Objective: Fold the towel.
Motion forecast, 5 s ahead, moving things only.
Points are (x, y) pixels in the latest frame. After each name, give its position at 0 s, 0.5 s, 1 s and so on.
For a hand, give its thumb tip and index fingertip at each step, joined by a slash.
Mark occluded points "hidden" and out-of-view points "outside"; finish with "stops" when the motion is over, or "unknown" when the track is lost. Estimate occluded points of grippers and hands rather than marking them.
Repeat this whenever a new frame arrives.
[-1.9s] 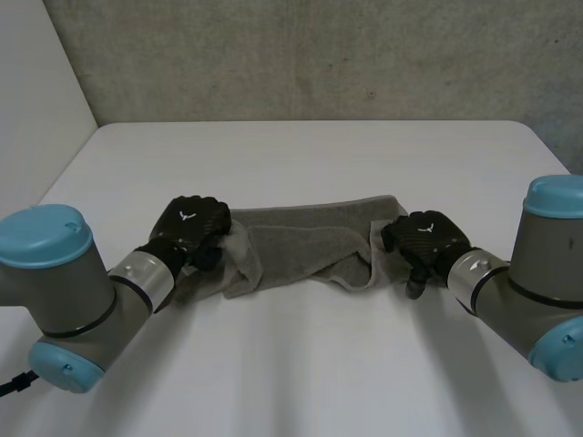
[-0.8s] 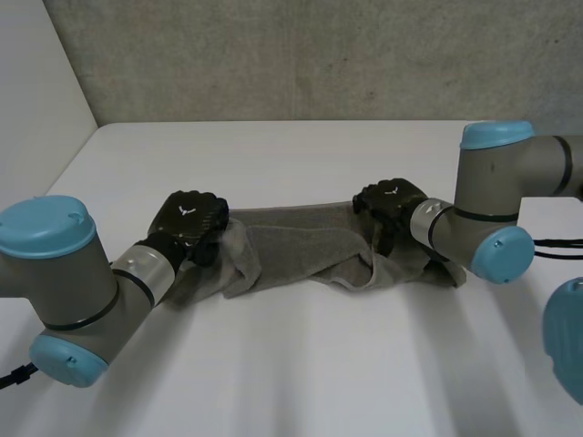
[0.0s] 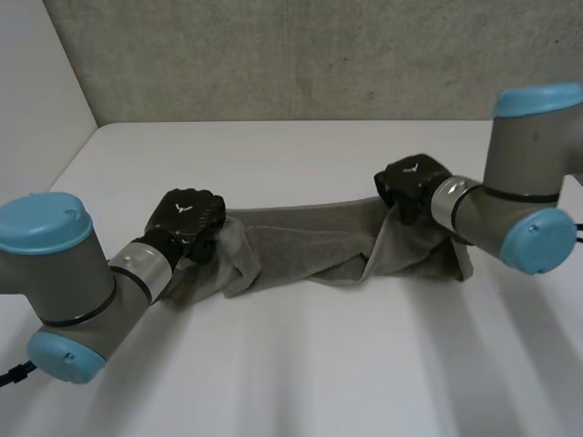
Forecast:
grey towel: (311, 247) (314, 254) (293, 249) (315, 257) (336, 265) (345, 268) (347, 268) (349, 267) (353, 267) (353, 268) (349, 268)
left robot hand: (209, 254)/(220, 229) (177, 280)/(189, 256) (137, 237)/(159, 217) (142, 239)/(157, 206) (148, 242)/(155, 195) (156, 260)/(164, 216) (166, 288)/(179, 260) (168, 290)/(182, 267) (164, 278)/(178, 255) (167, 279)/(182, 259) (173, 286)/(187, 268)
right robot hand: (404, 219)/(387, 203) (477, 274)/(461, 250) (502, 193)/(480, 174) (483, 192)/(464, 173) (465, 191)/(448, 173) (454, 196)/(438, 178) (448, 206)/(432, 188) (447, 210)/(430, 193) (453, 208)/(435, 190) (450, 213)/(432, 195) (449, 218)/(431, 201)

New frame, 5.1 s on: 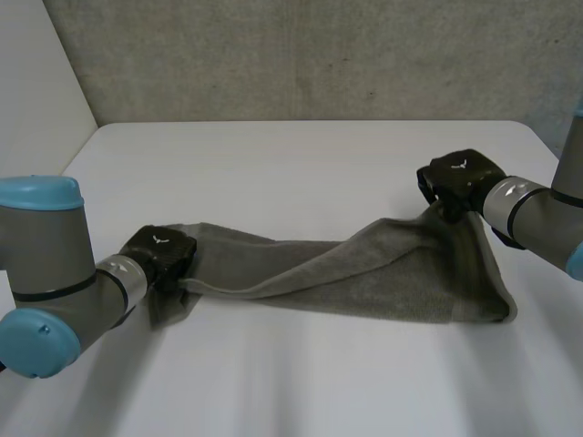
grey towel: (348, 269) (308, 209) (281, 143) (288, 127) (295, 111) (297, 113) (284, 171) (293, 188) (322, 252) (304, 57) (292, 160)
left robot hand: (174, 288)/(189, 269) (146, 126)/(158, 107) (156, 98)/(163, 78) outside outside outside (148, 177)/(157, 155) (112, 139)/(119, 113) (135, 212)/(148, 196) outside (178, 231)/(185, 209)
right robot hand: (449, 218)/(431, 202) (455, 98)/(438, 78) (425, 110)/(409, 98) outside outside outside (429, 149)/(412, 133) (490, 107)/(472, 87) (488, 195)/(470, 183) outside (420, 225)/(402, 210)

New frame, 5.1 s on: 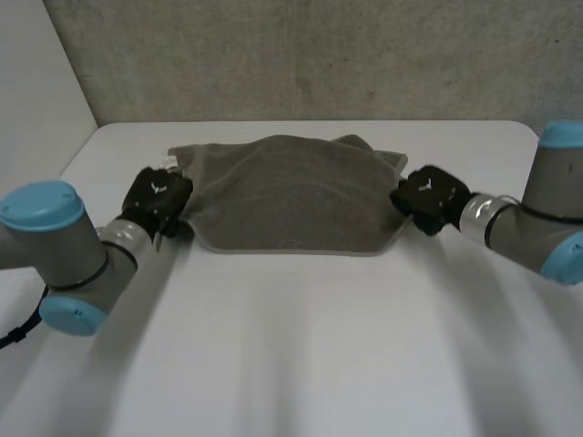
grey towel: (290, 196) (291, 168) (293, 140) (295, 112) (295, 136) (289, 211) (289, 226) (291, 244) (293, 249) (293, 249) (307, 249)
left robot hand: (178, 231)/(185, 209) (110, 181)/(117, 161) (101, 116)/(108, 99) (93, 52)/(99, 37) (94, 71)/(100, 56) (94, 180)/(101, 160) (114, 194)/(123, 173) (141, 211)/(151, 191) (157, 235)/(173, 179) (148, 245)/(165, 182) (162, 264)/(182, 199)
right robot hand: (420, 225)/(402, 210) (494, 137)/(484, 119) outside outside outside (516, 161)/(506, 146) (492, 182)/(481, 168) (462, 209)/(450, 196) (457, 232)/(431, 193) (465, 257)/(432, 198) (468, 282)/(445, 244)

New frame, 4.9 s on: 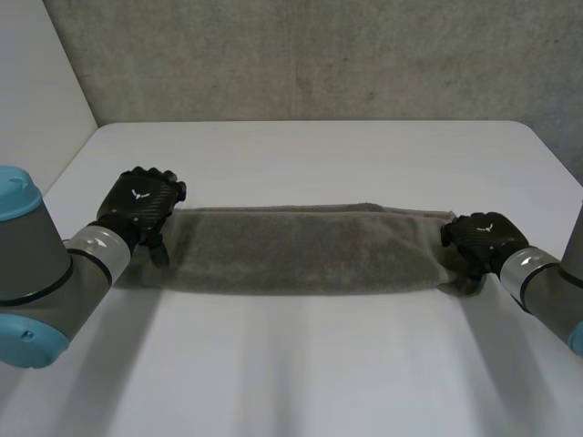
grey towel: (293, 249) (364, 247) (352, 251) (324, 255) (321, 255) (318, 256) (319, 257) (332, 252) (293, 273) stops
left robot hand: (162, 264)/(182, 198) (162, 265)/(180, 199) (163, 266)/(181, 199) (175, 268)/(194, 199) (195, 272)/(215, 199) (214, 275)/(235, 199) (218, 276)/(239, 202) (212, 262)/(235, 188) (211, 236)/(229, 158) (231, 268)/(240, 196) (250, 301)/(251, 234)
right robot hand: (468, 282)/(445, 244) outside (261, 255)/(249, 232) (295, 265)/(280, 237) (350, 281)/(332, 245) (406, 298)/(384, 252) (415, 304)/(394, 259) (430, 232)/(414, 204) (278, 323)/(237, 278) (302, 318)/(266, 265) (327, 313)/(295, 252)

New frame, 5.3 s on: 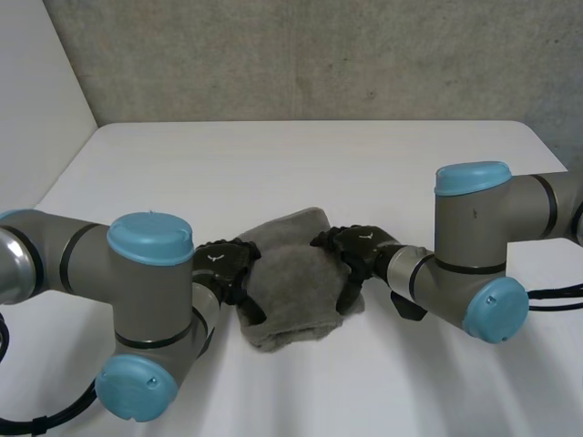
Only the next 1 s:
left robot hand: (261, 320)/(258, 257) (237, 202)/(232, 118) (181, 173)/(176, 85)
right robot hand: (342, 310)/(312, 244) (410, 179)/(395, 85) (448, 156)/(443, 55)

